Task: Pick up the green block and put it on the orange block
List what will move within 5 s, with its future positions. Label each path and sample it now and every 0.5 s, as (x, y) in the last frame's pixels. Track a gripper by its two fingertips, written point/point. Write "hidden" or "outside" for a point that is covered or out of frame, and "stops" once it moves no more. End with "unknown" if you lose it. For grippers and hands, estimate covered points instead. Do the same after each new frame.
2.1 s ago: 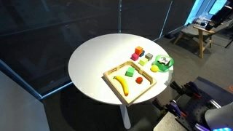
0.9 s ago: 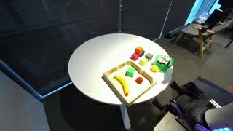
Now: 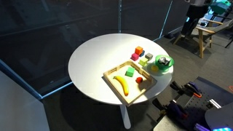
gripper: (189, 36)/(182, 41) (177, 39)/(170, 44) (167, 45)/(161, 50) (165, 47)/(158, 52) (165, 47)/(158, 52) (163, 50)/(156, 55) (156, 53)/(150, 59) (151, 57)/(145, 63) (146, 58)/(142, 65) (139, 60)/(135, 67) (135, 62)/(131, 70)

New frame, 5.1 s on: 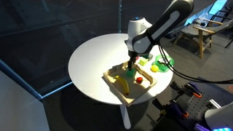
green block: (130, 72) (130, 72) (130, 72) (130, 72) (130, 70) (131, 67) (133, 63) (138, 57) (143, 51) (144, 45) (143, 42)
gripper: (134, 63)/(131, 70) (132, 65)/(128, 72) (132, 66)/(128, 73) (131, 68)/(128, 72) (130, 67)/(128, 71) (131, 64)/(127, 68) (133, 60)/(130, 64) (138, 54)/(135, 57) (143, 48)/(139, 51) (145, 42)/(140, 44) (144, 40)/(139, 41)

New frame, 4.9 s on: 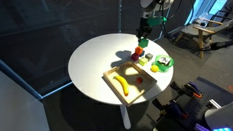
gripper: (145, 41)/(140, 42) (144, 39)/(138, 40) (145, 39)/(140, 40) (145, 41)/(140, 42) (143, 42)/(138, 43) (142, 43)/(137, 44) (142, 43)/(136, 44) (143, 43)/(134, 44) (143, 41)/(134, 43) (147, 37)/(138, 38) (150, 37)/(141, 39)

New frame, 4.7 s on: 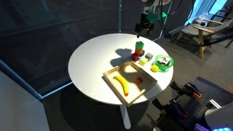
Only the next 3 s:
gripper: (148, 36)/(139, 38) (151, 36)/(143, 39) (158, 34)/(149, 38) (166, 33)/(157, 38) (172, 34)/(164, 39) stops

